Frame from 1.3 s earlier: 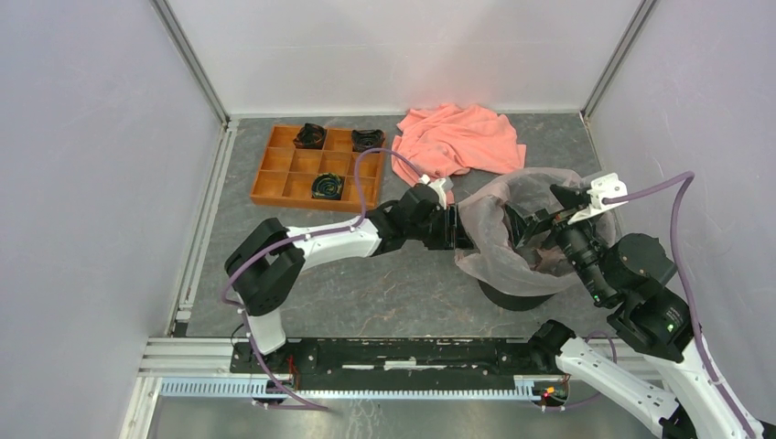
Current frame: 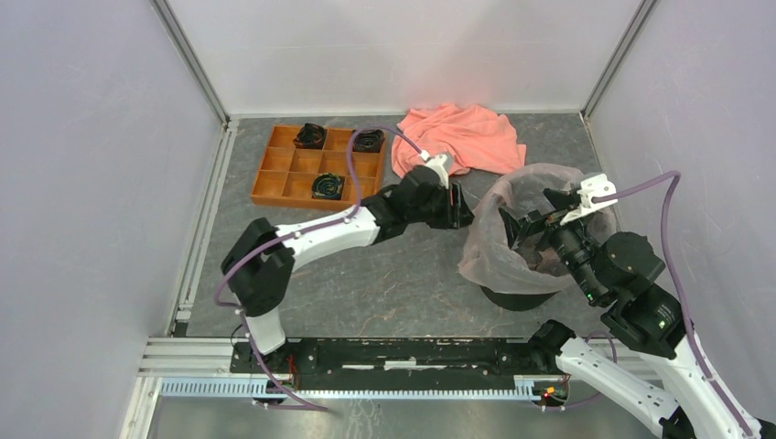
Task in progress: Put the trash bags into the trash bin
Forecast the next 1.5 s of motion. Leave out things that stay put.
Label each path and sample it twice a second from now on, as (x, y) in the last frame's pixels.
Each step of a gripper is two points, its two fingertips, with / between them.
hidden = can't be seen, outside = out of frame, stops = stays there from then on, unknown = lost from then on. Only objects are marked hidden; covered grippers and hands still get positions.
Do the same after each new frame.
robot's left gripper: (461, 219)/(475, 220) (450, 225)/(472, 227) (373, 168)/(398, 168) (240, 131)/(269, 143)
robot's right gripper: (500, 204)/(542, 188) (501, 204)/(543, 189) (507, 200)/(550, 184) (526, 187)/(573, 171)

